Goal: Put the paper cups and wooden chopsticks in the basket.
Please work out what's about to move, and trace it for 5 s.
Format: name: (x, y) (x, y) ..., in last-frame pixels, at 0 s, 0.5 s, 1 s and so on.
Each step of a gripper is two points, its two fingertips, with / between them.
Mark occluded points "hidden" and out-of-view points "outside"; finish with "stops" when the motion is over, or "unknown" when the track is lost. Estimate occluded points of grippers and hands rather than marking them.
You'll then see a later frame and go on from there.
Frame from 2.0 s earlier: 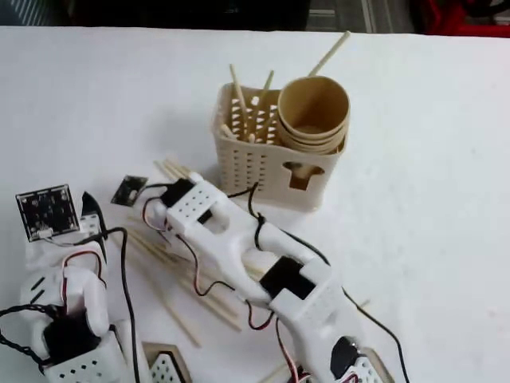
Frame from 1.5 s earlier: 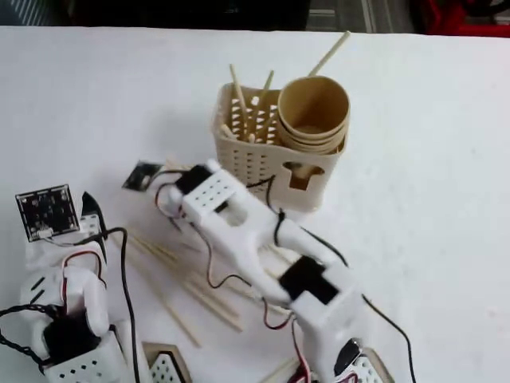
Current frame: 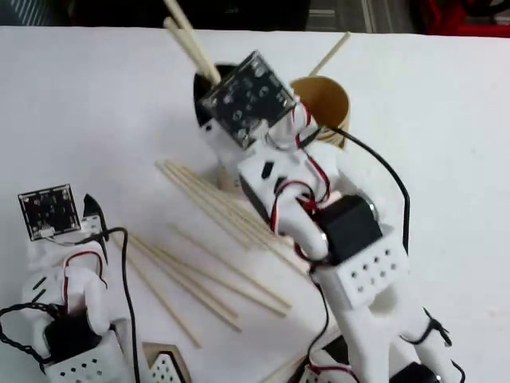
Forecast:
wooden chopstick: (214, 80) (224, 87) (235, 94) (249, 113) (254, 136) (247, 150) stops
wooden chopstick: (207, 64) (229, 97) (250, 130) (248, 172) (256, 228) (288, 267) (299, 265) stops
wooden chopstick: (301, 85) (288, 100) (274, 114) (266, 128) (263, 136) stops
right gripper: (198, 73)/(215, 65) (216, 96)/(230, 88) (234, 118)/(246, 112) (242, 137)/(263, 128) (247, 172)/(277, 155) (240, 224)/(265, 200) (214, 256)/(234, 232) (202, 262)/(217, 243) (202, 254)/(210, 243) (200, 241)/(208, 231) (197, 225)/(206, 215)

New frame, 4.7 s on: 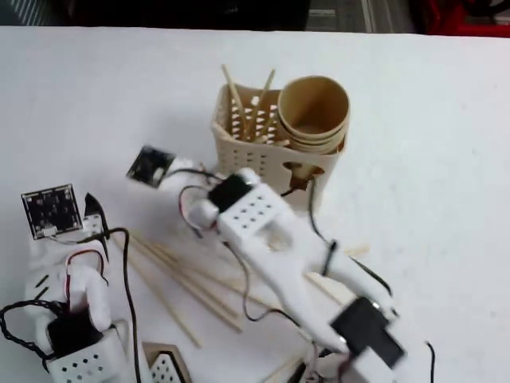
wooden chopstick: (202, 206) (202, 206) (202, 206) (202, 206) (201, 209) (200, 212) (192, 215) (171, 202) (186, 129) (225, 54) (233, 79)
wooden chopstick: (214, 206) (214, 206) (214, 206) (214, 206) (211, 209) (209, 213) (203, 223) (196, 235) stops
right gripper: (199, 236)/(207, 227) (196, 217)/(205, 207) (199, 213)/(214, 195) (204, 234)/(224, 208) (203, 233)/(219, 211) (202, 226)/(213, 212) (196, 224)/(203, 216) (190, 220)/(195, 213) (206, 151)/(213, 145) (226, 75)/(236, 69) (232, 92)/(249, 86)

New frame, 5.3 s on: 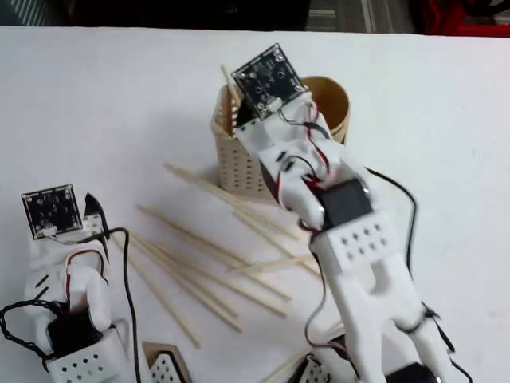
wooden chopstick: (302, 259) (302, 259) (302, 259) (302, 259) (302, 254) (296, 248) (269, 248) (256, 227) (245, 176) (253, 115) (243, 114)
left gripper: (80, 195)/(88, 192) (81, 195)/(88, 193) (81, 195)/(88, 193) (81, 195)/(88, 193) (81, 195)/(88, 193) (81, 195)/(88, 193) (81, 195)/(88, 193) (81, 195)/(88, 193) (81, 195)/(88, 193) (81, 195)/(88, 193) (89, 196)/(97, 197)
right gripper: (243, 100)/(269, 92) (270, 206)/(291, 188) (258, 272)/(276, 247) (239, 281)/(257, 253) (229, 266)/(242, 246) (224, 248)/(230, 239) (214, 236)/(220, 229) (200, 197)/(206, 190) (190, 132)/(198, 126) (207, 66)/(221, 58) (224, 92)/(248, 84)

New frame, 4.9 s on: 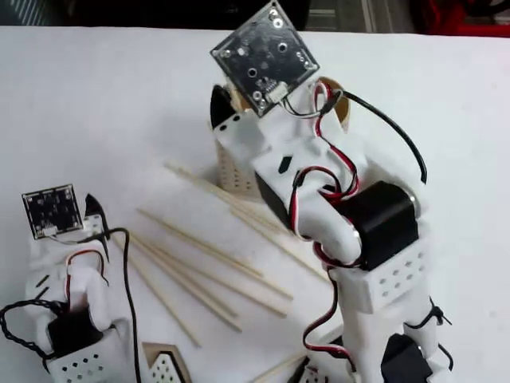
wooden chopstick: (243, 112) (241, 124) (239, 137) (237, 147) (237, 147) (237, 147) (237, 147) (237, 147) (237, 147) (237, 147) hidden
wooden chopstick: (200, 242) (200, 242) (200, 242) (200, 242) (200, 242) (200, 242) (202, 245) (210, 261) (206, 263) (222, 231) (238, 167)
wooden chopstick: (229, 262) (229, 262) (229, 262) (229, 262) (229, 261) (229, 261) (227, 260) (220, 262) (216, 264) (229, 233) (239, 168)
wooden chopstick: (221, 280) (221, 280) (221, 280) (221, 279) (223, 277) (224, 274) (225, 270) (220, 266) (218, 268) (233, 252) (241, 255)
wooden chopstick: (184, 274) (184, 274) (184, 274) (184, 274) (184, 274) (184, 274) (183, 276) (177, 285) (169, 293) stops
wooden chopstick: (185, 283) (185, 283) (185, 283) (185, 283) (185, 283) (185, 283) (184, 285) (179, 296) (175, 306) stops
wooden chopstick: (156, 290) (156, 290) (156, 290) (156, 290) (156, 290) (156, 290) (156, 290) (151, 292) (144, 303) stops
left gripper: (81, 195)/(88, 193) (120, 204)/(131, 210) (159, 212)/(174, 228) (192, 221)/(211, 244) (206, 229)/(220, 258) (219, 237)/(230, 272) (230, 246)/(237, 279) (231, 259)/(233, 267) (227, 257)/(229, 265) (237, 223)/(242, 229) (248, 147)/(262, 150)
right gripper: (215, 85)/(239, 76) (259, 124)/(282, 116) (303, 163)/(324, 156) (340, 195)/(360, 189) (353, 196)/(370, 192) (366, 197)/(380, 194) (376, 198)/(387, 196) stops

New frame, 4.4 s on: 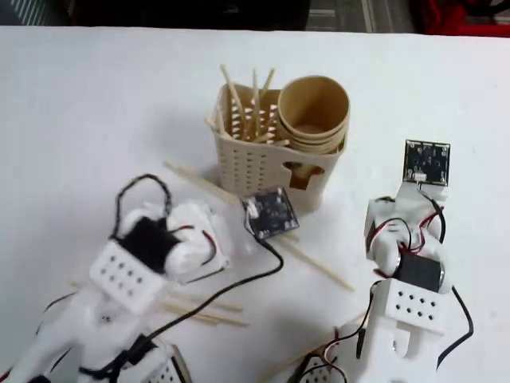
wooden chopstick: (219, 243) (235, 180) (251, 116) (267, 52) (263, 74) (259, 97) (255, 120) stops
wooden chopstick: (227, 246) (237, 181) (247, 116) (257, 52) hidden hidden hidden hidden (224, 116) stops
wooden chopstick: (231, 251) (239, 254) (247, 257) (255, 259) stops
left gripper: (235, 238)/(238, 245) (246, 162)/(258, 166) (256, 87)/(279, 87) (267, 12)/(299, 8) (250, 55)/(278, 61) (233, 97)/(256, 114) (217, 140)/(235, 168) (214, 206)/(223, 239) (212, 272)/(211, 311) (211, 290)/(209, 334) (213, 298)/(214, 314)

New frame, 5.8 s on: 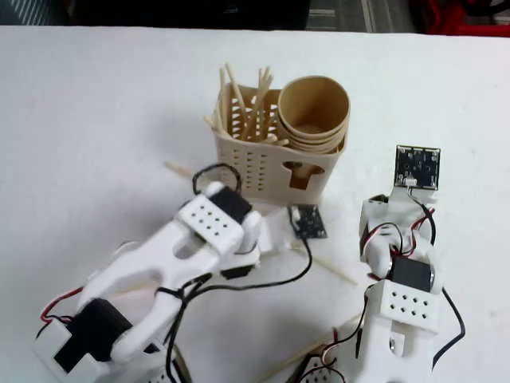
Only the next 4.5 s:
beige plastic basket: (277, 150) (277, 150) (277, 150) (277, 150) (277, 150) (276, 149) (265, 145) (277, 144) stops
stack of brown paper cups: (313, 117) (313, 117) (313, 117) (313, 117) (313, 117) (312, 116) (290, 112) (312, 113) stops
wooden chopstick: (187, 273) (215, 235) (251, 228) stops
wooden chopstick: (190, 276) (217, 235) (247, 188) (275, 108) (275, 60) (277, 56) (283, 76) (292, 86) (288, 71) (283, 52)
wooden chopstick: (167, 280) (199, 242) (235, 193) (267, 116) (273, 68) (273, 64) (274, 75) (279, 78) (279, 69) (279, 60)
left gripper: (233, 263)/(235, 271) (255, 220)/(257, 227) (282, 161)/(286, 167) (293, 80)/(300, 85) (303, 5)/(314, 14) (291, 26)/(300, 32) (289, 49)/(299, 55) (290, 51)/(305, 59) (281, 34)/(304, 44) (275, 24)/(300, 34)

